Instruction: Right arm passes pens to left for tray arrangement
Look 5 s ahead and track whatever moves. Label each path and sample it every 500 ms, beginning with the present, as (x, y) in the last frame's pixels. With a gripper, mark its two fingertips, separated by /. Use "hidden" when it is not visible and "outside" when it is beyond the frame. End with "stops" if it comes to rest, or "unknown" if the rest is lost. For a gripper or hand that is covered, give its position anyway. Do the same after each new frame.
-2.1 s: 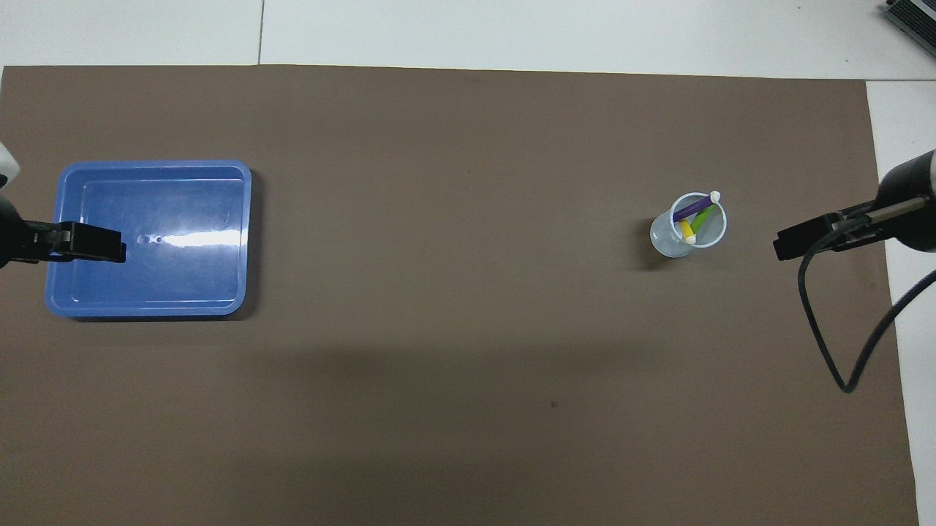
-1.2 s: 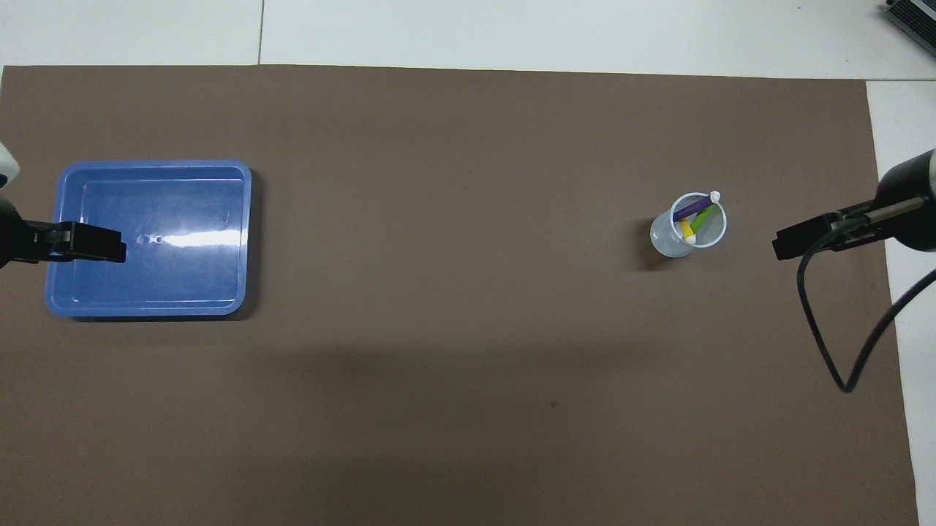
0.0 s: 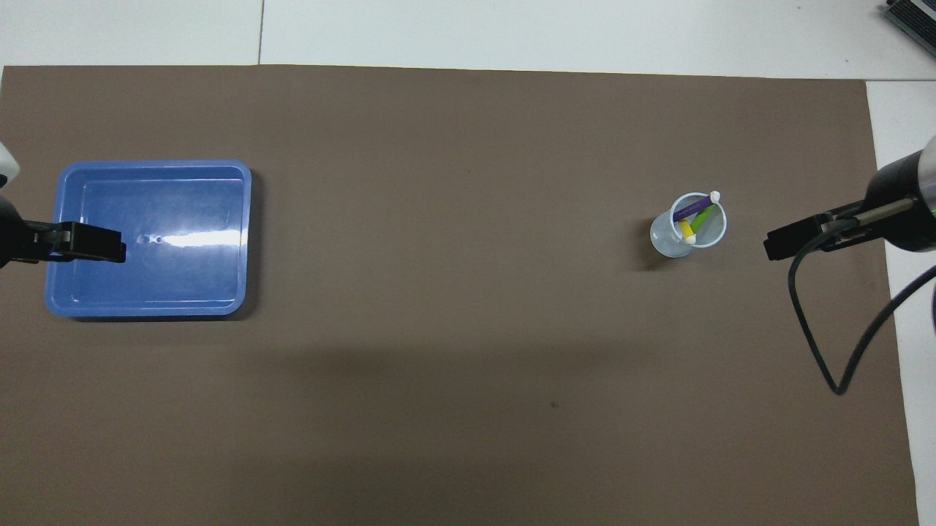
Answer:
robot's left gripper: (115, 252)/(33, 253) (115, 252)/(33, 253) (115, 252)/(33, 253) (115, 252)/(33, 253) (115, 252)/(33, 253) (116, 252)/(33, 253) (119, 253)/(37, 254) (110, 256)/(28, 259) (103, 265)/(20, 269) stops
robot's right gripper: (850, 230)/(772, 249) (766, 217)/(692, 235) (706, 196)/(642, 225) (689, 186)/(647, 238) (703, 191)/(669, 240) (695, 215)/(667, 249) (697, 227)/(675, 253) (694, 235)/(680, 250) (692, 236)/(682, 247) (692, 231)/(677, 248) (691, 231)/(682, 241)

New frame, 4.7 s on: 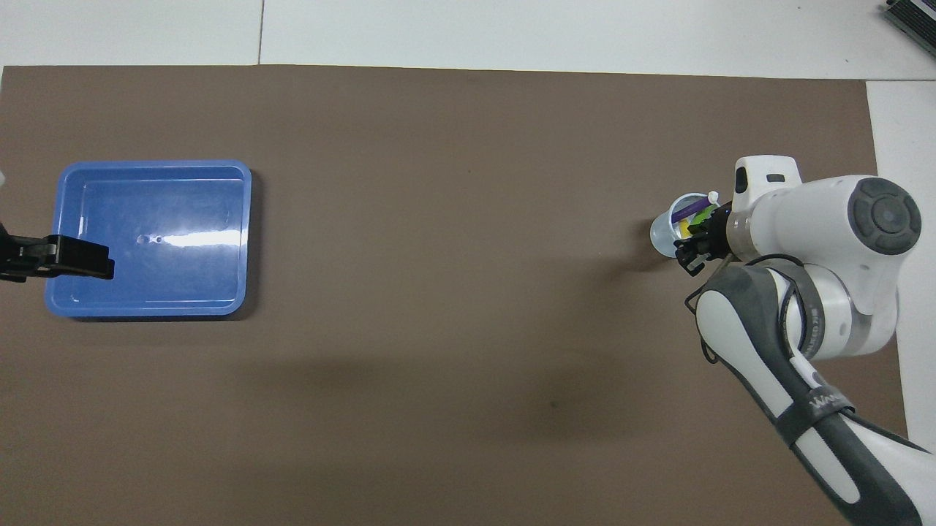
yellow pen: (683, 231) (683, 229) (684, 228) (689, 214) (688, 202) (678, 196) (652, 197) (572, 224) (501, 245) (436, 259) (386, 263)
purple pen: (689, 210) (677, 218) (677, 218) (681, 218) (682, 218) (686, 226) (690, 234) hidden hidden hidden hidden
robot's left gripper: (103, 269)/(21, 272) (106, 272)/(24, 275) (106, 277)/(24, 281) (124, 275)/(46, 286) (130, 274)/(53, 288) (137, 273)/(60, 296) (150, 257)/(93, 313) (179, 248)/(150, 319) (214, 241)/(210, 311) (284, 227)/(294, 302) (298, 222)/(316, 294)
robot's right gripper: (691, 232)/(677, 247) (691, 231)/(683, 240) (694, 227)/(687, 235) (702, 200)/(694, 210) (697, 186)/(690, 197) (694, 175)/(687, 187) (641, 188)/(632, 199) (583, 211)/(573, 219) (520, 235)/(508, 236) (452, 249)/(439, 245) (411, 255)/(398, 247)

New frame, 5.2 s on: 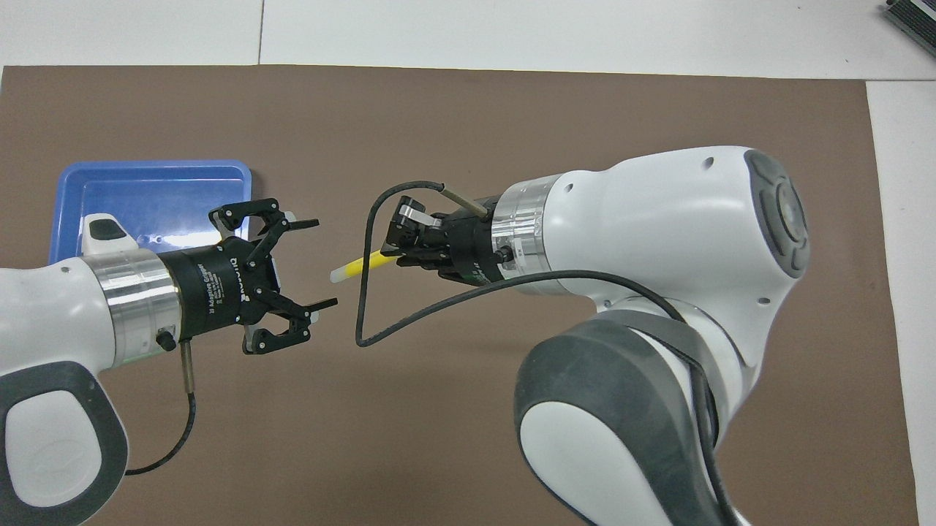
yellow pen: (367, 263) (367, 263) (367, 263) (365, 263) (367, 273) (367, 297) (361, 333) (330, 353) (221, 357) (170, 315) (121, 277)
robot's left gripper: (310, 223)/(328, 295) (347, 240)/(361, 303) (356, 248)/(366, 293) (358, 251)/(362, 267) (363, 259)/(366, 274) (361, 288)/(361, 302) (349, 331)/(344, 343) (271, 350)/(261, 357) (190, 329)/(180, 334) (175, 297)/(165, 300) (125, 265)/(115, 266)
robot's right gripper: (400, 256)/(388, 248) (400, 256)/(388, 248) (400, 256)/(388, 247) (400, 258)/(388, 250) (408, 261)/(387, 248) (518, 243)/(455, 232) (603, 196)/(547, 230) (688, 170)/(650, 220) (703, 193)/(670, 236) (709, 203)/(683, 237) (702, 212)/(684, 236)

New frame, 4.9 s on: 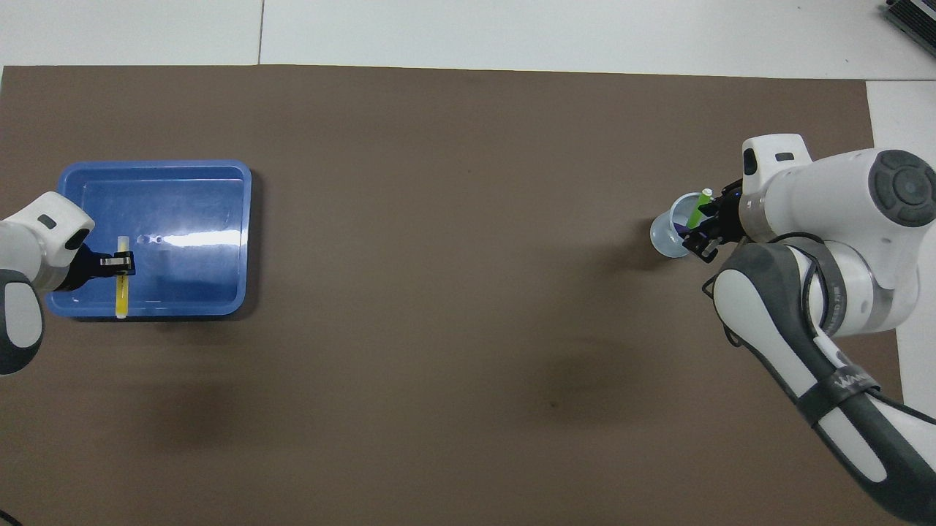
yellow pen: (123, 278) (112, 267) (106, 249) stops
robot's left gripper: (128, 267)/(117, 269) (104, 245)/(93, 245) (110, 237)/(100, 238) (111, 235)/(101, 235) (111, 235)/(99, 236) (125, 233)/(74, 238) (115, 232)/(62, 237) (95, 218)/(36, 220) (46, 206)/outside (65, 208)/outside (113, 223)/(41, 242)
robot's right gripper: (701, 212)/(683, 236) (705, 215)/(686, 238) (709, 221)/(695, 239) (708, 222)/(695, 240) (702, 229)/(699, 233) (701, 230)/(700, 233) (715, 221)/(695, 249) (718, 226)/(701, 248) (713, 233)/(706, 242) stops

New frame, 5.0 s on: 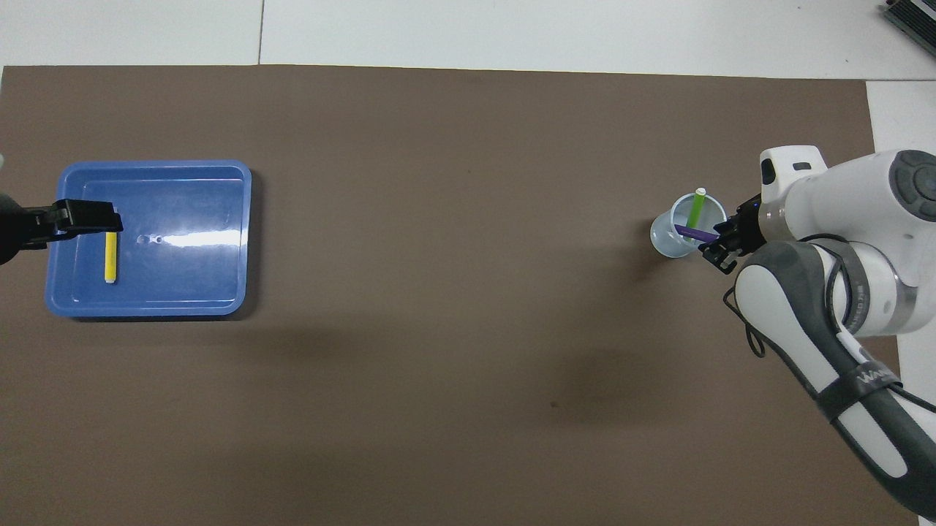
purple pen: (696, 234) (698, 235) (684, 218) (670, 200) (615, 208) (565, 222) (488, 245) (414, 267) (388, 270) (377, 272) (377, 272)
robot's left gripper: (113, 223)/(41, 242) (115, 233)/(43, 253) (120, 237)/(50, 261) (143, 237)/(85, 276) (182, 228)/(141, 284) (217, 215)/(200, 288) (282, 212)/(266, 284) (346, 217)/(337, 287) (381, 233)/(374, 299) (380, 254)/(377, 290) (369, 260)/(368, 275)
robot's right gripper: (716, 233)/(704, 248) (714, 236)/(708, 244) (717, 223)/(711, 231) (698, 200)/(692, 210) (653, 206)/(645, 215) (576, 234)/(566, 240) (500, 257)/(488, 259) (432, 284)/(420, 284) (401, 289)/(388, 286) stops

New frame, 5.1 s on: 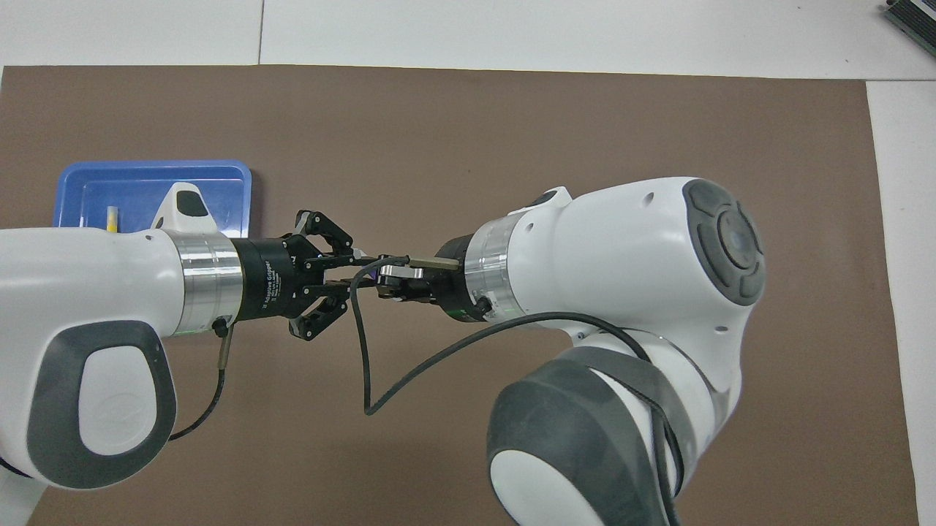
purple pen: (377, 272) (374, 272) (362, 273) (336, 284) (277, 307) (190, 316) (138, 284) (124, 246) (130, 244) (144, 249) (151, 251)
robot's left gripper: (370, 258)/(369, 277) (385, 254)/(382, 288) (385, 265)/(383, 280) (339, 271)/(336, 286) (301, 307)/(294, 318) (185, 318)/(174, 322) (149, 284)/(138, 285) (126, 246)/(115, 246) (144, 248)/(134, 248) (152, 253)/(141, 253) (158, 253)/(135, 253)
robot's right gripper: (398, 292)/(385, 289) (398, 292)/(385, 289) (398, 289)/(386, 286) (409, 296)/(368, 287) (473, 278)/(405, 277) (600, 212)/(545, 247) (669, 182)/(621, 224) (685, 167)/(642, 205) (708, 169)/(672, 203) (700, 177)/(670, 206) (692, 187)/(673, 205)

